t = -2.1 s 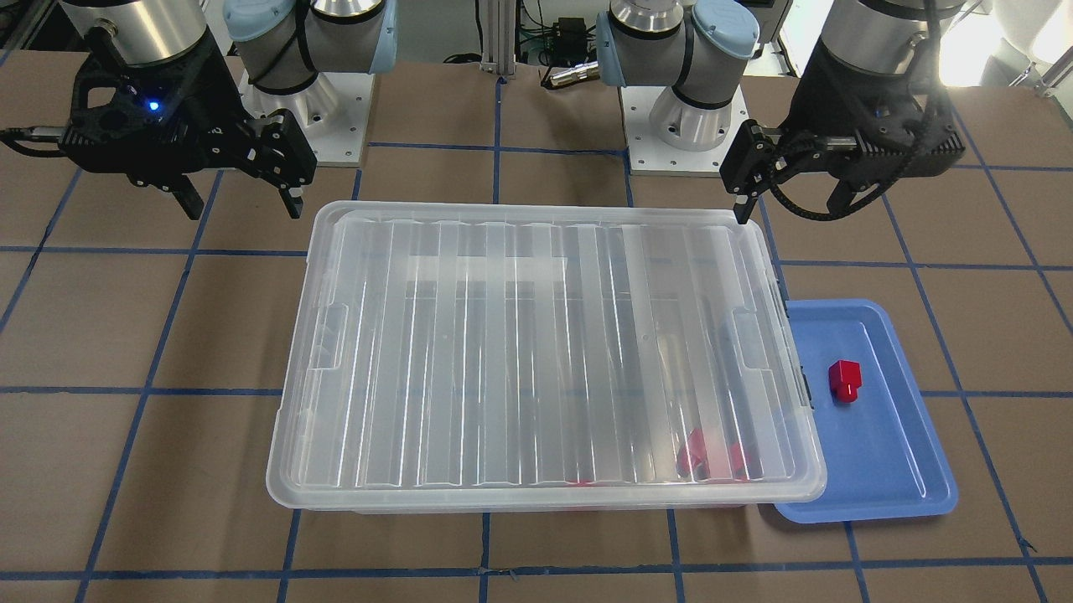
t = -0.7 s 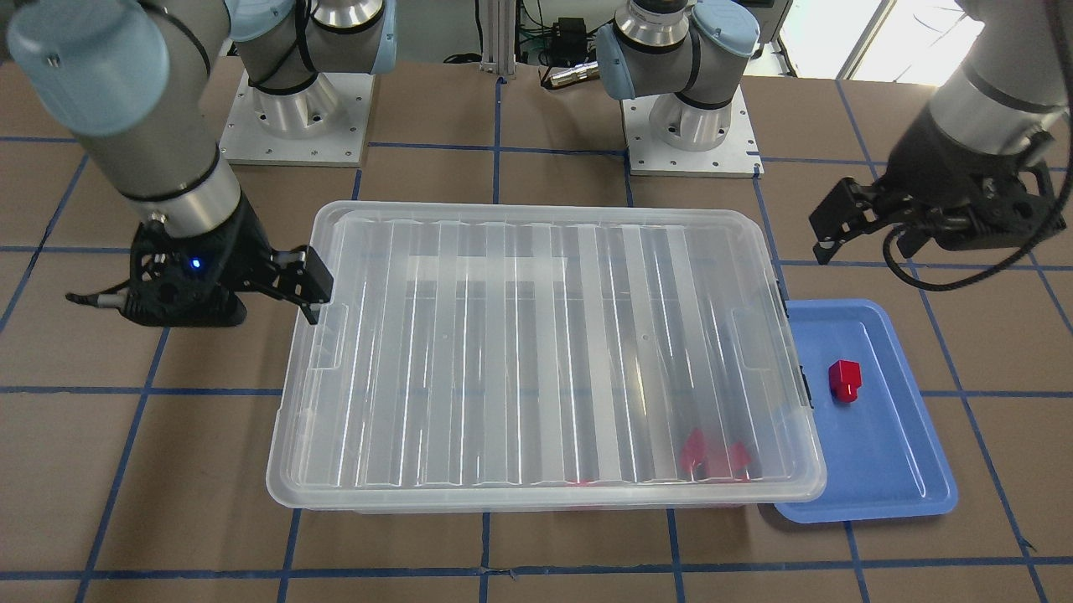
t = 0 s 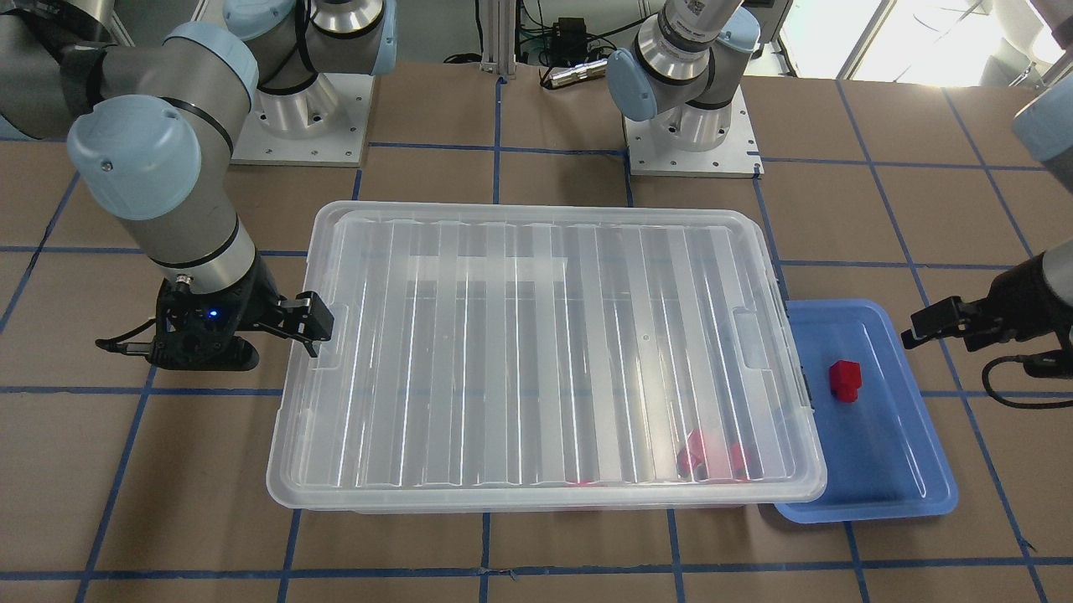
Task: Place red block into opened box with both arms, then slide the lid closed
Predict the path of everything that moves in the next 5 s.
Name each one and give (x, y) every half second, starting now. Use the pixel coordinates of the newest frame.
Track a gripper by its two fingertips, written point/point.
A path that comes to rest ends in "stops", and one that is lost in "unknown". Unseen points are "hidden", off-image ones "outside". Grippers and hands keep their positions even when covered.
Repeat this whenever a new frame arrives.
clear plastic lid: (543, 350) (472, 349) (401, 349) (368, 348) (355, 348) stops
red block: (845, 380) (845, 380) (845, 380) (845, 380) (855, 375) (878, 364) (900, 353) (831, 343) (723, 332) (686, 336) (668, 344)
robot's left gripper: (963, 344)/(904, 341) (923, 365)/(870, 363) (896, 363)/(846, 362) (883, 367)/(833, 366) (861, 373)/(816, 370) (854, 378)/(835, 376) (904, 357)/(882, 355) (830, 318)/(805, 316) (713, 314)/(690, 314) (683, 327)/(662, 327) (669, 336)/(648, 337)
robot's right gripper: (311, 349)/(235, 349) (229, 355)/(149, 354) (157, 354)/(74, 355) (129, 351)/(46, 351) (116, 341)/(30, 340) (104, 260)/(5, 259) (285, 239)/(191, 235) (328, 241)/(237, 237) stops

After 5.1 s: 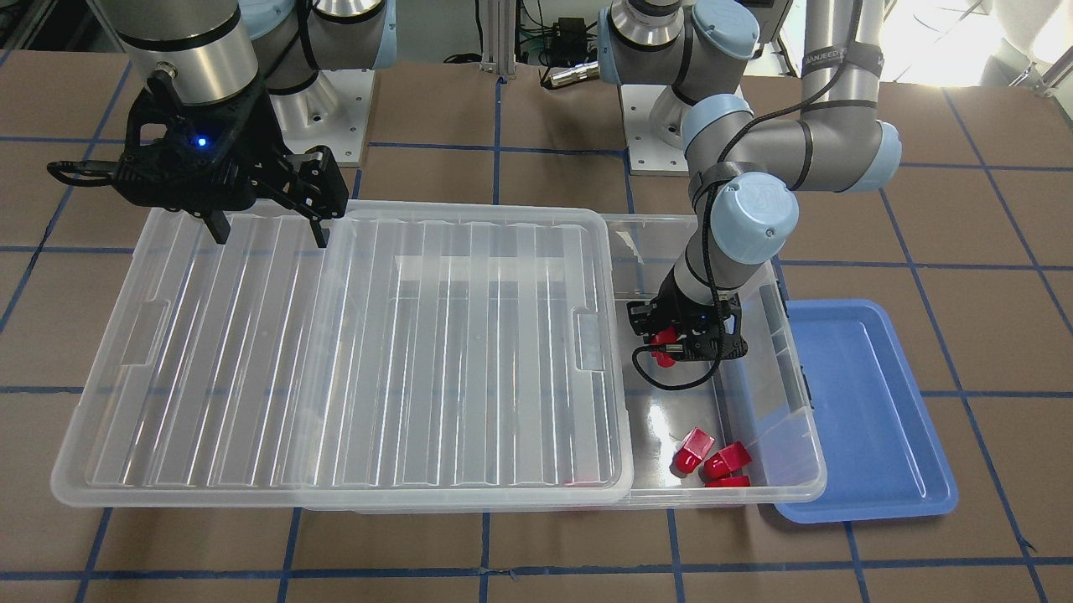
clear plastic lid: (355, 348) (355, 348) (355, 348) (355, 348) (355, 348) (355, 348) (368, 349) (418, 349) (465, 350) (474, 350) (484, 350)
robot's left gripper: (668, 337)/(647, 338) (666, 340)/(645, 340) (673, 339)/(641, 340) (717, 337)/(653, 339) (762, 256)/(683, 256) (804, 218)/(721, 221) (794, 219)/(712, 222) stops
robot's right gripper: (321, 241)/(230, 237) (321, 241)/(230, 237) (318, 241)/(226, 237) (195, 255)/(96, 256) (49, 264)/outside (99, 299)/(20, 300) (122, 305)/(45, 306) (166, 307)/(90, 308) (222, 304)/(146, 304) (270, 297)/(195, 299) (273, 296)/(197, 299)

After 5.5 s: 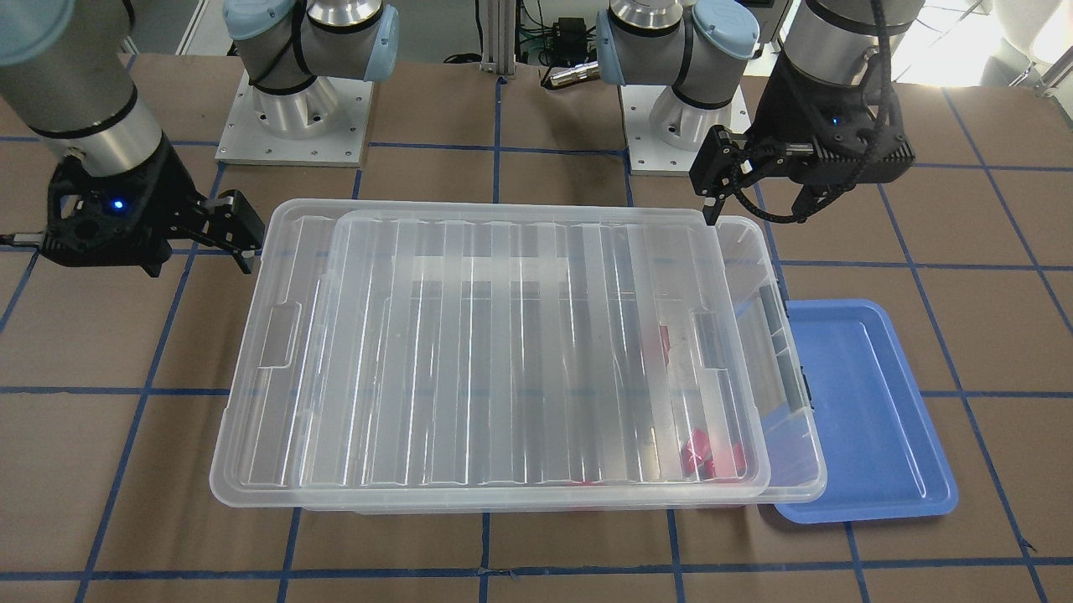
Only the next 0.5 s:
robot's right gripper: (247, 265)/(162, 268) (267, 210)/(173, 209)

